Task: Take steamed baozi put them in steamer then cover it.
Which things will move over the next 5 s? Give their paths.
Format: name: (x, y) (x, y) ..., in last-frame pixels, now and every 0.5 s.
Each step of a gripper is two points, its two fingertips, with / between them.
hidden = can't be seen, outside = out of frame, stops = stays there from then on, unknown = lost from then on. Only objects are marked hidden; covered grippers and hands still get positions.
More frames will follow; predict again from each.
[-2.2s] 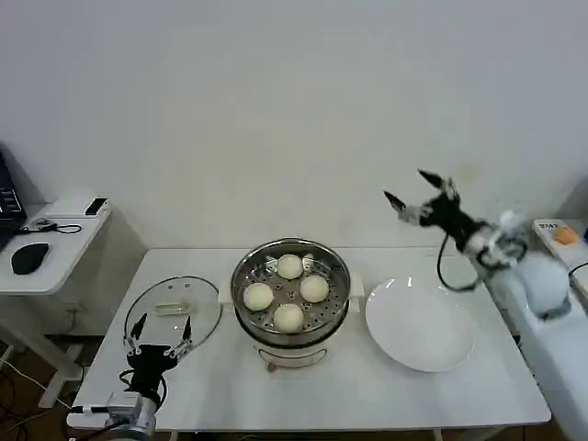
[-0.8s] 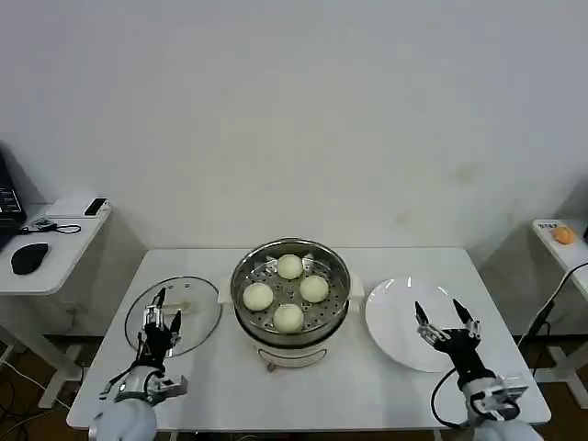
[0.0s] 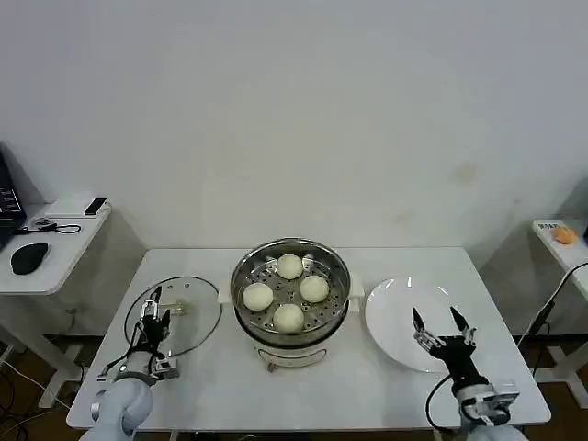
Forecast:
glass lid with cream handle: (174, 317) (174, 317) (174, 317) (174, 317) (167, 316) (158, 313) (146, 294) (167, 273) (227, 269) (270, 271) (287, 278)
robot's left gripper: (166, 289)/(174, 309) (164, 286)/(172, 306) (166, 278)/(175, 298) (174, 283)/(174, 283) (173, 287)/(173, 287) (164, 286)/(164, 286) (146, 264)/(146, 264) (167, 234)/(167, 234) (232, 232)/(232, 232) (278, 234)/(278, 234) (294, 240)/(294, 240)
robot's right gripper: (417, 305)/(450, 305) (417, 312)/(449, 312) (417, 318)/(449, 318) (418, 321)/(450, 321) (421, 323)/(454, 323) (436, 313)/(468, 315) (443, 304)/(475, 307) (449, 305)/(482, 309) (450, 308)/(485, 312) (445, 306)/(480, 309) (439, 305)/(472, 308)

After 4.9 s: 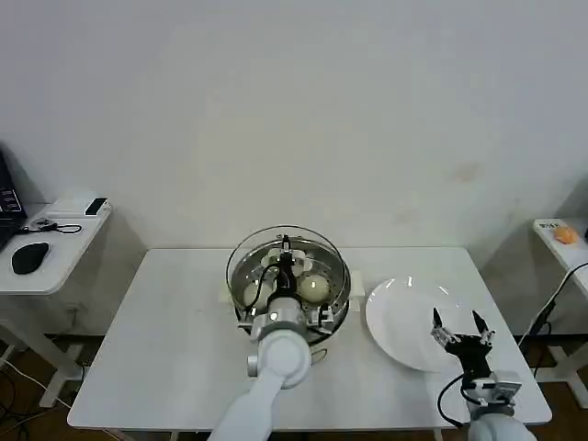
robot's left gripper: (292, 240)/(292, 240) (298, 247)/(298, 247) (298, 250)/(298, 250) (300, 239)/(302, 264) (299, 240)/(303, 266) (295, 246)/(301, 272) (287, 251)/(295, 278) (253, 248)/(268, 275) (191, 272)/(223, 290) (167, 320)/(202, 328) (165, 348)/(200, 353)
robot's right gripper: (439, 305)/(473, 308) (436, 305)/(469, 307) (435, 306)/(467, 308) (434, 307)/(467, 310) (434, 308)/(467, 311) (434, 308)/(467, 310) (432, 310)/(465, 311) (424, 307)/(456, 308) (410, 307)/(441, 306) (396, 312)/(426, 309) (390, 317)/(420, 312)

